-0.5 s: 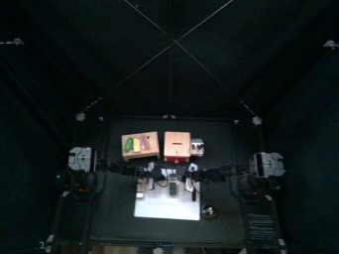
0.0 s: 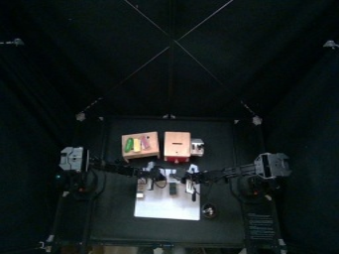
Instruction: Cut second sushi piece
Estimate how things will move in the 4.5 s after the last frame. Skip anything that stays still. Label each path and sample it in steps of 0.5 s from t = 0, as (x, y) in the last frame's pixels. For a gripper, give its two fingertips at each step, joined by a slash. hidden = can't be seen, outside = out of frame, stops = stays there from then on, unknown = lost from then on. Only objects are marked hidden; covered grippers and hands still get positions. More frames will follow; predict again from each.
robot's left gripper: (167, 180)/(166, 182) (166, 188)/(165, 190) stops

